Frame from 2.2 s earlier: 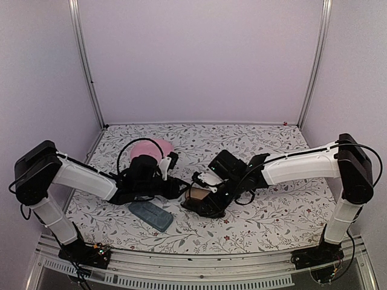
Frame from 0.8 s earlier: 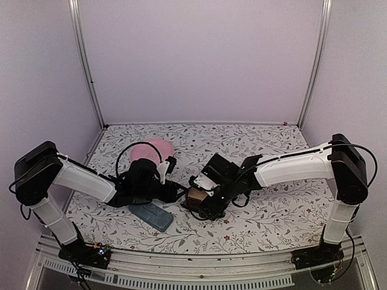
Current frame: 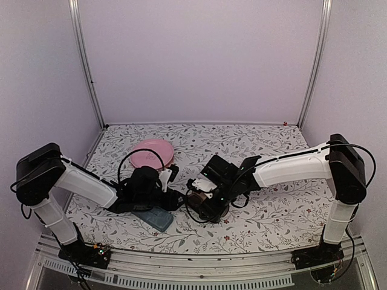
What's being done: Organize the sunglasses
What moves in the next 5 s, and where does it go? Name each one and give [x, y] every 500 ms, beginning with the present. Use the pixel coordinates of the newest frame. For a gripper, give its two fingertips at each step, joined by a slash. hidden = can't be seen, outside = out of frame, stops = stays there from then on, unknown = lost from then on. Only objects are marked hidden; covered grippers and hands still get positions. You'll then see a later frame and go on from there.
robot's left gripper: [180, 196]/[188, 199] [182, 198]/[189, 201] [182, 202]/[189, 205] [183, 204]/[190, 207] [183, 204]/[190, 207] [184, 206]/[191, 210] stops
robot's right gripper: [201, 218]/[209, 207] [200, 219]/[209, 207] [199, 221]/[209, 209] [200, 224]/[209, 211] [201, 224]/[210, 212] [201, 226]/[212, 209] [200, 219]/[212, 201] [215, 202]/[227, 192] [215, 203]/[222, 198] [213, 206]/[218, 202] [211, 208]/[215, 204]

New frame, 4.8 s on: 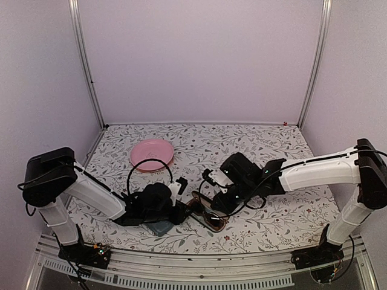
robot's left gripper: [186, 207]/[193, 211] [186, 207]/[193, 211] [186, 211]/[194, 216] [185, 211]/[196, 220] [184, 213]/[196, 223] [186, 213]/[197, 223] stops

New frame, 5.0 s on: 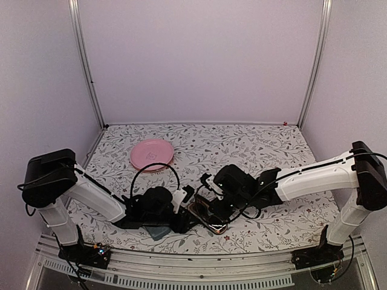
black glasses case: [209, 214] [209, 214] [208, 215] [208, 215] [207, 215] [206, 215] [204, 214] [205, 214] [210, 208] [210, 204] [204, 203]
robot's left gripper: [189, 213]/[199, 221] [189, 213]/[199, 221] [189, 213]/[199, 221] [190, 212]/[201, 220] [186, 213]/[196, 222] [182, 212]/[193, 220] [181, 212]/[193, 220] [180, 211]/[193, 220] [177, 208]/[190, 216] [185, 204]/[194, 212] [189, 198]/[192, 211]
robot's right gripper: [208, 212]/[213, 207] [207, 212]/[213, 208] [204, 214]/[211, 209] [193, 240]/[199, 234] [201, 223]/[212, 215] [200, 223]/[219, 214] [203, 224]/[223, 214] [204, 226]/[220, 216] [210, 222]/[222, 215] [212, 212]/[221, 207] [211, 215]/[215, 207]

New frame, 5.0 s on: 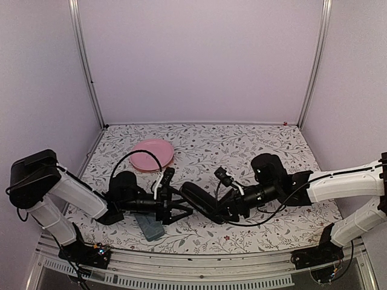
black glasses case: [203, 202] [199, 206] [199, 209] [200, 212] [201, 213] [201, 210] [201, 207] [201, 208] [202, 208] [204, 204] [205, 204]
robot's left gripper: [190, 198]/[192, 211] [195, 197]/[194, 211] [195, 202]/[193, 214] [194, 206]/[192, 219] [193, 208]/[191, 220] [193, 208]/[193, 218] [190, 198]/[190, 213] [190, 201]/[190, 212] [191, 202]/[192, 211] [196, 197]/[198, 204] [197, 201]/[200, 205]
robot's right gripper: [211, 216]/[215, 208] [212, 222]/[213, 213] [213, 224]/[213, 214] [214, 221]/[214, 214] [214, 216]/[214, 211] [213, 218]/[214, 212] [210, 213]/[213, 207] [210, 214]/[212, 209] [209, 219]/[213, 212] [207, 222]/[216, 208] [210, 222]/[217, 211]

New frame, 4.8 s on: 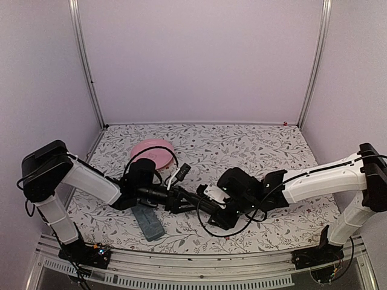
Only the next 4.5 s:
black glasses case: [204, 204] [207, 204] [212, 199] [213, 201] [213, 203] stops
robot's left gripper: [197, 200]/[200, 205] [196, 201]/[199, 205] [177, 198]/[187, 204] [159, 181]/[174, 187] [144, 173]/[163, 178] [127, 160]/[148, 163] [113, 150]/[135, 151] [107, 143]/[129, 146] [106, 145]/[129, 149] [106, 146]/[128, 150]
robot's right gripper: [209, 223]/[216, 211] [210, 221]/[217, 209] [217, 209]/[225, 200] [215, 206]/[228, 192] [212, 212]/[228, 194] [238, 170]/[260, 162] [273, 141]/[296, 141] [276, 141]/[299, 141] stops

